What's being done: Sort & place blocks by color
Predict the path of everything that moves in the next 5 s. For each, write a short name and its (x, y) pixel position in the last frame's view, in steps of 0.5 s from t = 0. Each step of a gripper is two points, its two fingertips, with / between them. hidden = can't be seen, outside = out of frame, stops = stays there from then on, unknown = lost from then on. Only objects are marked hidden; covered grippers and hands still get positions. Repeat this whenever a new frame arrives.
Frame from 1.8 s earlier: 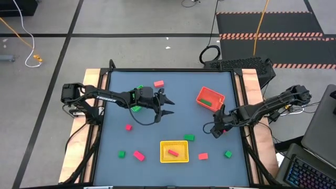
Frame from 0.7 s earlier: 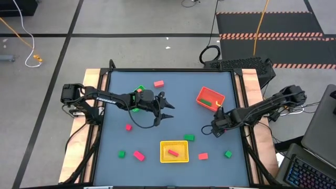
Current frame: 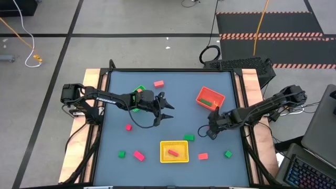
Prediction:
pink rectangular block: hidden (192, 131) (186, 140) (183, 144) (177, 151) (172, 156) stops
robot's right gripper: (209, 129)/(210, 128) (190, 131)/(190, 129) (183, 140)/(183, 139) (183, 145)/(182, 141) (182, 145)/(180, 138) (178, 137)/(177, 128) (182, 131)/(183, 122) (192, 137)/(193, 129) (193, 139)/(194, 132) (191, 141)/(193, 131) (190, 141)/(191, 132)

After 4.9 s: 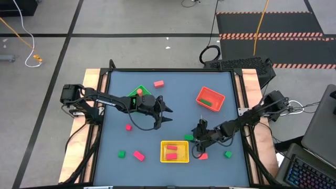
green rectangular block: (189, 138) (189, 136) (193, 123) (203, 105) hidden hidden hidden hidden hidden hidden hidden
robot's left gripper: (173, 112)/(172, 120) (173, 112)/(172, 120) (173, 112)/(172, 120) (173, 112)/(172, 120) (173, 112)/(172, 120) (172, 114)/(171, 121) (162, 93)/(165, 99) (154, 79)/(157, 85) (156, 80)/(158, 87) (155, 79)/(157, 85) (156, 84)/(157, 87)
robot's right gripper: (190, 141)/(191, 132) (190, 139)/(191, 134) (192, 130)/(192, 126) (206, 103)/(209, 100) (209, 100)/(212, 97) (207, 99)/(216, 92) (200, 98)/(210, 90) (195, 99)/(204, 90) (192, 97)/(200, 88) stops

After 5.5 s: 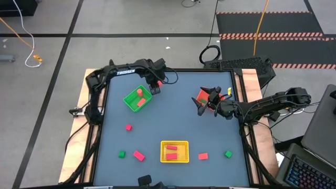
orange rectangular block: (158, 83) (148, 87) (138, 94) hidden hidden (135, 101) stops
pink cube: (129, 127) (129, 127) (129, 127) (129, 127) (129, 127) hidden hidden hidden hidden (160, 131) (170, 139)
robot's left gripper: (154, 84)/(156, 87) (144, 88)/(145, 91) (132, 95)/(135, 99) (129, 99)/(136, 107) (128, 114)/(133, 121) (123, 120)/(130, 127) (125, 126)/(131, 132) (128, 126)/(133, 131) (131, 127)/(133, 130) (157, 129)/(158, 133) (173, 138)/(173, 143)

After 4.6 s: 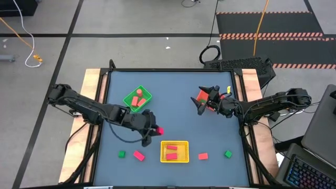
pink cube: (160, 131) (173, 141) (177, 145) (179, 150) stops
pink rectangular block: (139, 155) (139, 155) (139, 155) (139, 155) (139, 155) (139, 155) hidden hidden (168, 146) (172, 146) (173, 146)
robot's left gripper: (161, 129)/(161, 134) (176, 140)/(175, 145) (179, 142)/(178, 149) (170, 139)/(168, 148) (141, 146)/(139, 154) (139, 152)/(136, 160) (140, 151)/(139, 155) (158, 144)/(156, 149) (167, 144)/(166, 149) (168, 139)/(166, 153) (147, 134)/(147, 144)

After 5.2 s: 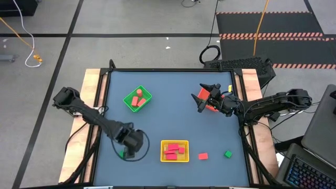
green cube: (122, 154) hidden hidden hidden hidden hidden hidden (173, 111) (176, 115) (178, 113) (178, 107)
robot's left gripper: (134, 139)/(134, 148) (123, 148)/(127, 155) (119, 148)/(127, 152) (117, 154)/(125, 156) (117, 153)/(125, 155) (121, 152)/(125, 153) (131, 139)/(135, 142) (166, 111)/(168, 116) (177, 111)/(177, 117) (183, 109)/(183, 116) (180, 110)/(180, 114)
robot's right gripper: (192, 93)/(200, 84) (192, 93)/(200, 84) (189, 100)/(196, 89) (189, 101)/(195, 90) (189, 101)/(195, 90) (189, 101)/(195, 90) (189, 101)/(195, 90) (187, 105)/(190, 94) (187, 103)/(187, 96) (187, 112)/(185, 105) (183, 115)/(183, 106)

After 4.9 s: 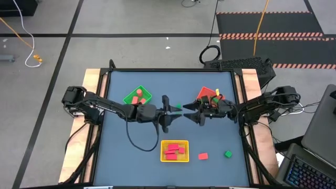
green cube: (178, 107) (178, 105) (178, 105) (178, 105) (178, 105) (169, 94) (131, 86) hidden hidden hidden hidden
robot's left gripper: (182, 110)/(182, 115) (171, 101)/(172, 104) (172, 106)/(172, 110) (165, 101)/(165, 105) (164, 105)/(165, 108) (164, 106)/(165, 109) (160, 109)/(160, 112) (138, 103)/(140, 106) (123, 92)/(125, 95) (115, 83)/(119, 88) (116, 81)/(119, 88)
robot's right gripper: (183, 114)/(183, 106) (183, 107)/(188, 99) (177, 110)/(182, 99) (173, 109)/(179, 100) (174, 108)/(180, 101) (178, 106)/(181, 102) (177, 103)/(177, 103) (173, 102)/(175, 100) (161, 101)/(162, 98) (162, 102)/(163, 97) (165, 103)/(166, 98)

